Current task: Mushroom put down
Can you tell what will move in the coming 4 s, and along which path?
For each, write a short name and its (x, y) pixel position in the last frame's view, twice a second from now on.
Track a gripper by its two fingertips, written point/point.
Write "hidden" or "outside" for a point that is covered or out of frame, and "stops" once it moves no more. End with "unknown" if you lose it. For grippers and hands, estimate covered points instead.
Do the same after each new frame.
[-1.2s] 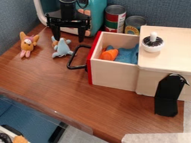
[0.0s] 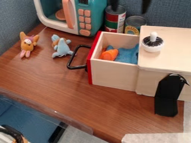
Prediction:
white and black toy mushroom: (153, 43) (153, 43) (153, 43) (153, 43) (137, 36) (93, 45) (49, 64) (40, 77) (39, 83)
black robot gripper: (115, 11)/(144, 13) (134, 22)/(163, 28) (139, 32)/(164, 38) (145, 38)/(159, 41) (131, 31)/(141, 33) (86, 41)/(96, 41) (42, 62)/(51, 61) (33, 76)/(42, 76) (31, 82)/(42, 82)

